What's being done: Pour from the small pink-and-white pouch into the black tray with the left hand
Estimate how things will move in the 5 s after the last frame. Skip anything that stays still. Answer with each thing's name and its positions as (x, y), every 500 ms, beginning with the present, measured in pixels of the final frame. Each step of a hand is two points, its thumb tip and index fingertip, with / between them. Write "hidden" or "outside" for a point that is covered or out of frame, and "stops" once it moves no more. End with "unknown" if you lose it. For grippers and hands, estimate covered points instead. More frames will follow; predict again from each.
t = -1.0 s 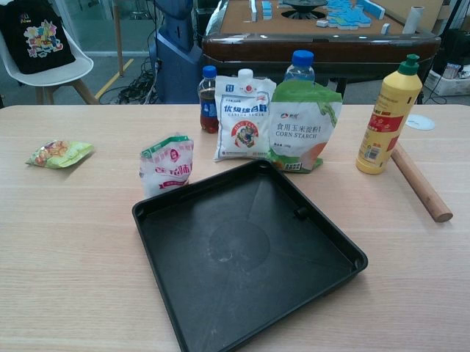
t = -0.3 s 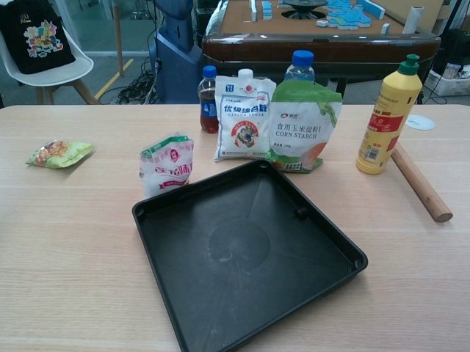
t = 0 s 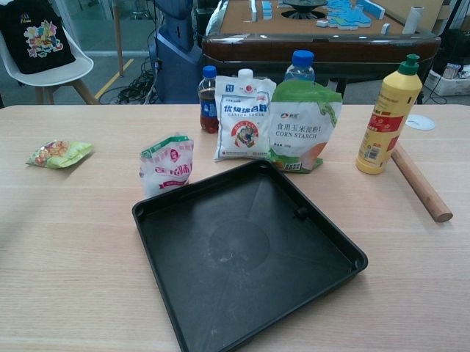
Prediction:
small pink-and-white pouch: (166, 167) (166, 167) (166, 167) (166, 167) (166, 167) (167, 168) (167, 168) (164, 166) (158, 144) (159, 158) (155, 171)
left hand: outside (62, 169)/(86, 101) (124, 182)/(144, 125) (155, 177)/(167, 127) (166, 183)/(174, 138) (168, 185)/(173, 144) (173, 188)/(170, 150) (170, 180)/(167, 145) (162, 158)/(168, 123) (157, 174)/(174, 143) (148, 183)/(167, 153)

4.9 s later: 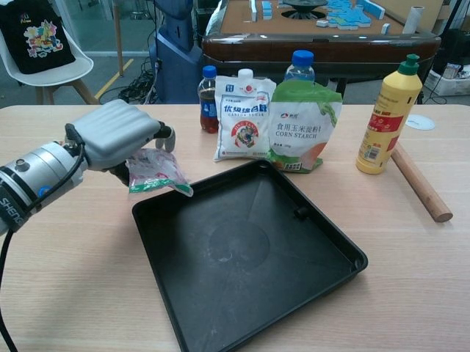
small pink-and-white pouch: (156, 169) (151, 180) (144, 185) (141, 188) (144, 185) (148, 176) (149, 165) (153, 165) (157, 177) (157, 181) (159, 181)
left hand: (149, 183)/(169, 152) (142, 187)/(161, 155) (138, 191)/(154, 161) (136, 193)/(152, 165) (138, 190)/(154, 160) (144, 185)/(157, 155) (151, 180)/(158, 148) (155, 181)/(160, 145) (158, 188)/(168, 151) (159, 186)/(171, 142) (150, 181)/(164, 133)

